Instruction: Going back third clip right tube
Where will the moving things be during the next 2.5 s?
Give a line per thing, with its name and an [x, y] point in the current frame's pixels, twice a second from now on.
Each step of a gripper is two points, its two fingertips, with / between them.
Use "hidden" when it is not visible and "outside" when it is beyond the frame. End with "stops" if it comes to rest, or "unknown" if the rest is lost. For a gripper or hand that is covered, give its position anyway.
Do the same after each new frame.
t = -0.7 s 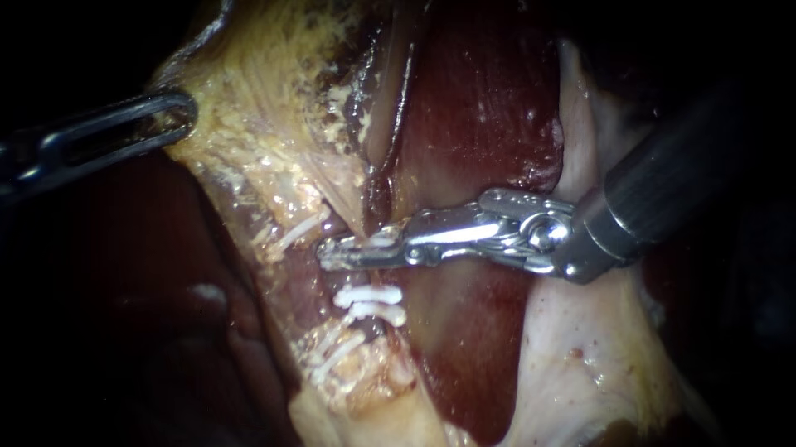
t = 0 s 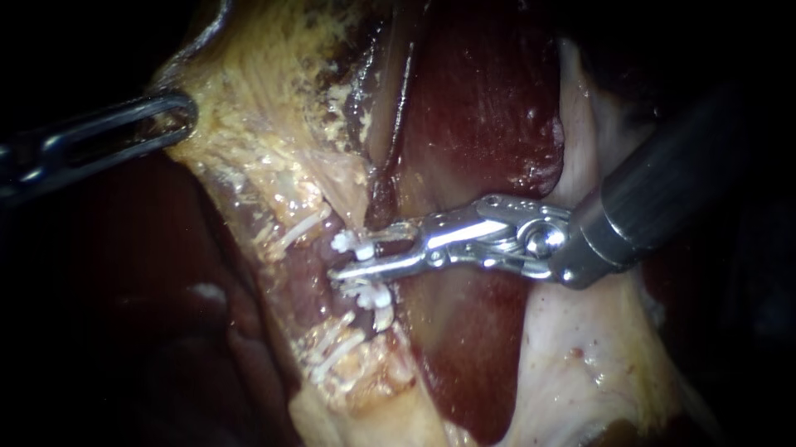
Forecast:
white surgical clip: [354, 245] [352, 252] [352, 247] [352, 248] [361, 250] [400, 252]
yellowish gallbladder tissue: [286, 118] [286, 118] [286, 118] [289, 120] [301, 120] [357, 124]
left gripper: [195, 110]/[192, 103] [197, 114]/[193, 107] [198, 114]/[194, 107] [199, 117]/[195, 109] [218, 119]/[214, 112] [345, 140]/[340, 134]
right gripper: [338, 238]/[331, 276] [337, 245]/[329, 298] [353, 237]/[348, 292] [419, 216]/[424, 293] [456, 214]/[463, 292] [469, 205]/[475, 286]

